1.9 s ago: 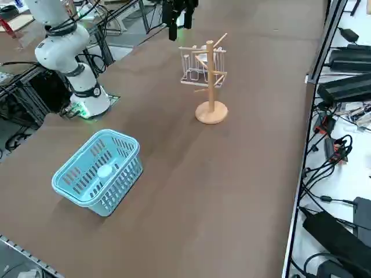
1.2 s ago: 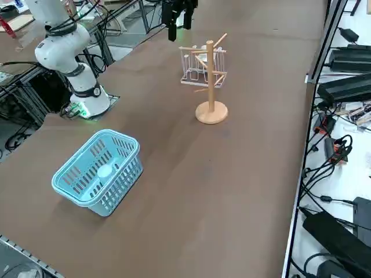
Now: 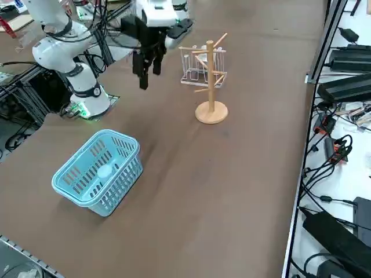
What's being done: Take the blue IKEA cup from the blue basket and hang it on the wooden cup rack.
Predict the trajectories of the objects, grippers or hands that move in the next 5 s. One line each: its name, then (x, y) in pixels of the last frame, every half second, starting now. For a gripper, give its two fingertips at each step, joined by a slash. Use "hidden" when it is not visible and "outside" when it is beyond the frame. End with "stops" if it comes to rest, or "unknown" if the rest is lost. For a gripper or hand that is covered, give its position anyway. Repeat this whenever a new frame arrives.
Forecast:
gripper: (144, 89)/(157, 75) (116, 133)/(126, 115) (101, 154)/(111, 134) (96, 169)/(106, 149) (101, 178)/(110, 157) (100, 182)/(109, 161) (100, 183)/(109, 163) (98, 184)/(108, 163) stops

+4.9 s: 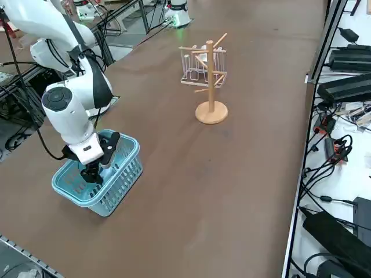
light blue cup: (108, 180) (108, 180) (109, 177) (110, 174) (114, 155) (123, 128) (147, 88) (170, 48) (187, 35) (196, 37) (197, 45)
gripper: (100, 183)/(107, 166) (100, 183)/(107, 166) (102, 183)/(109, 166) (103, 181)/(110, 162) (103, 168)/(110, 148) (113, 132)/(117, 111) (139, 83)/(138, 61) (168, 50)/(163, 28) (189, 37)/(182, 15) (198, 47)/(191, 25) (200, 55)/(191, 34)

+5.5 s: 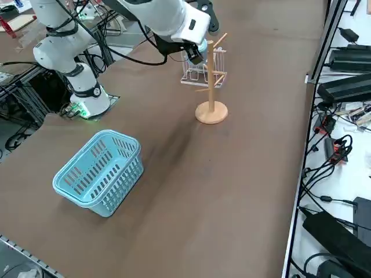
light blue cup: (198, 52) (198, 54) (198, 55) (198, 56) (197, 58) stops
gripper: (200, 58)/(191, 38) (201, 61)/(192, 41) (201, 62)/(193, 42) (201, 63)/(192, 43) (202, 62)/(194, 43) (202, 58)/(198, 48) (204, 62)/(196, 43) (205, 63)/(195, 40) (198, 55)/(192, 30) (182, 56)/(185, 35) (166, 54)/(180, 38)

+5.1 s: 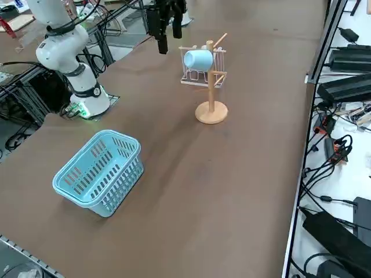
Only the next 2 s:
gripper: (164, 52)/(179, 37) (161, 40)/(178, 27) stops

